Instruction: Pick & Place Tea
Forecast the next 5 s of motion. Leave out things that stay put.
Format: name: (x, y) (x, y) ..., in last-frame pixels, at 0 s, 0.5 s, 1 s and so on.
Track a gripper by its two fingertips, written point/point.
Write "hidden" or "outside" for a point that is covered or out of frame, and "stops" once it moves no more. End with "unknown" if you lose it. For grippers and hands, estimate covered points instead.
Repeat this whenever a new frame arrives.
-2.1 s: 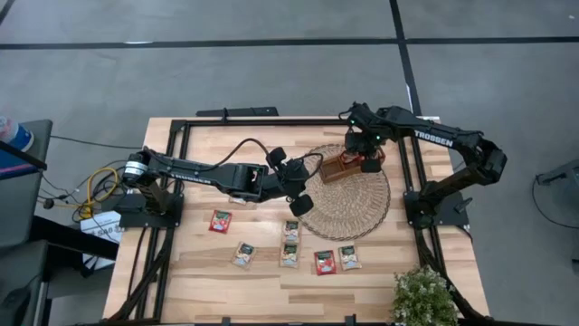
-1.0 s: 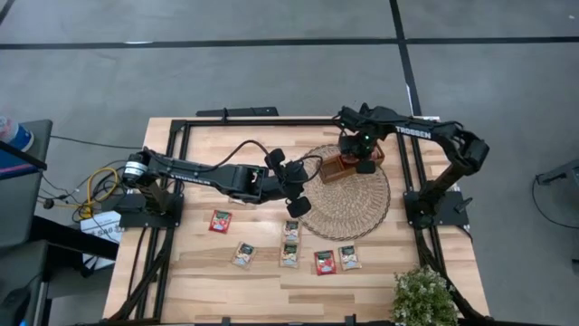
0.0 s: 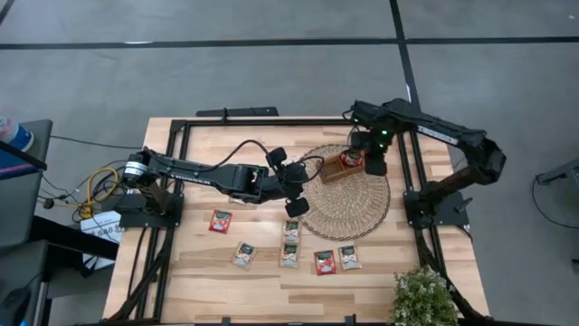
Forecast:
robot's left gripper: (305, 173)/(307, 177) (307, 173)/(309, 177) (321, 167)/(323, 171) (284, 153)/(287, 156) (239, 173)/(243, 175) (247, 212)/(250, 213) (227, 207)/(230, 208) (235, 205)/(238, 206) (227, 206)/(230, 207) (221, 210)/(229, 210) (214, 217)/(225, 217)
robot's right gripper: (367, 165)/(367, 158) (380, 169)/(380, 163) (382, 184)/(382, 178) (375, 207)/(373, 201) (376, 205)/(375, 199) (374, 206)/(373, 200) (387, 189)/(387, 182) (381, 190)/(380, 185) stops

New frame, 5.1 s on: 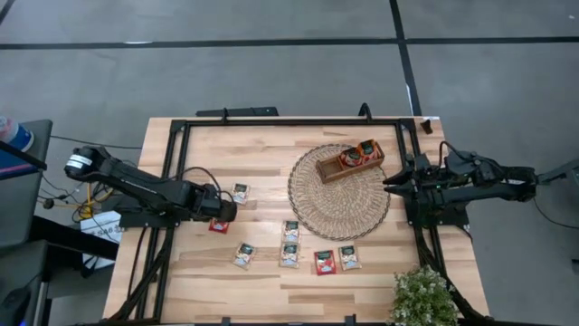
red tea packet: (220, 221) (220, 221) (220, 221) (220, 221) (221, 221) hidden hidden (309, 183) (323, 180) stops
robot's left gripper: (213, 218)/(224, 218) (215, 220)/(229, 221) (215, 219)/(231, 222) (214, 224)/(230, 227) (219, 223)/(226, 224) (231, 215)/(234, 216) (276, 187)/(278, 189) (311, 184)/(312, 187) (322, 181)/(323, 184) (315, 178)/(317, 181) (314, 177)/(316, 180)
robot's right gripper: (383, 189)/(382, 184) (383, 190)/(382, 184) (383, 189)/(382, 184) (383, 189)/(382, 184) (383, 189)/(382, 184) (384, 185)/(383, 180) (365, 184)/(363, 180) (344, 188)/(342, 180) (331, 182)/(331, 175) (320, 182)/(321, 176) (316, 178)/(318, 174)

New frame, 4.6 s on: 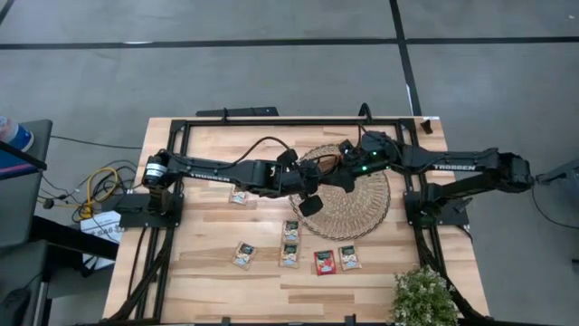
red tea packet: (320, 177) (320, 177) (320, 177) (324, 175) (348, 170) (350, 162) (349, 161) stops
robot's left gripper: (314, 177)/(316, 180) (314, 177)/(316, 180) (315, 177)/(316, 180) (315, 182)/(319, 190) (292, 185)/(297, 197) (283, 185)/(288, 197) (276, 192)/(281, 204) stops
robot's right gripper: (319, 181)/(320, 176) (316, 177)/(318, 174) (318, 176)/(318, 176) (322, 171)/(322, 171) (350, 167)/(350, 167) (358, 160)/(358, 160) (355, 158)/(355, 158) stops

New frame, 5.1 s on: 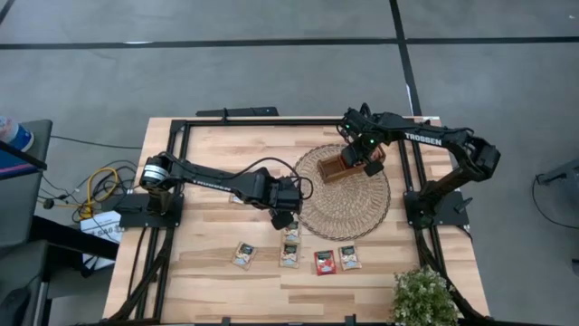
robot's left gripper: (274, 192)/(279, 204) (274, 192)/(279, 204) (274, 192)/(279, 204) (274, 192)/(279, 204) (271, 191)/(277, 202) (246, 205)/(252, 213) (238, 208)/(245, 217) (230, 207)/(237, 215) stops
robot's right gripper: (351, 159)/(351, 159) (352, 158)/(352, 157) (355, 157)/(352, 151) (360, 164)/(358, 158) (366, 194)/(365, 190) (359, 225)/(357, 221) (335, 240)/(334, 236) (327, 256)/(329, 254) (320, 266)/(323, 264) (321, 260)/(332, 255) (316, 253)/(330, 249)

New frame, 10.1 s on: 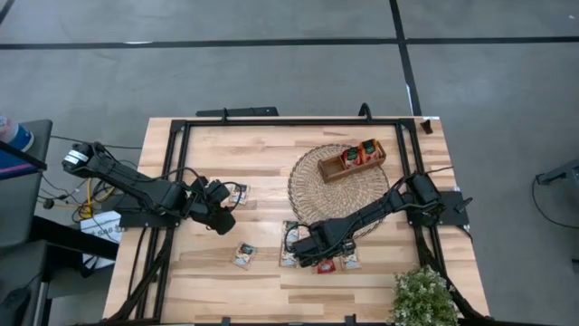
red tea packet: (324, 262) (325, 259) hidden hidden hidden (354, 145) (346, 145) (349, 149) (352, 155) stops
robot's left gripper: (227, 198)/(233, 208) (227, 198)/(233, 209) (227, 198)/(233, 209) (230, 202)/(237, 212) (238, 202)/(245, 211) (240, 203)/(247, 211) (240, 202)/(247, 210) (240, 202)/(248, 210) (241, 201)/(249, 209) (242, 202)/(250, 210) (243, 194)/(251, 202)
robot's right gripper: (321, 258)/(329, 255) (325, 255)/(327, 254) (334, 219)/(334, 219) (348, 178)/(348, 178) (363, 152)/(363, 152) (350, 141)/(350, 141) (342, 141)/(342, 141) (345, 144)/(345, 143) (353, 153)/(353, 153) (349, 150)/(349, 150) (346, 149)/(346, 149)

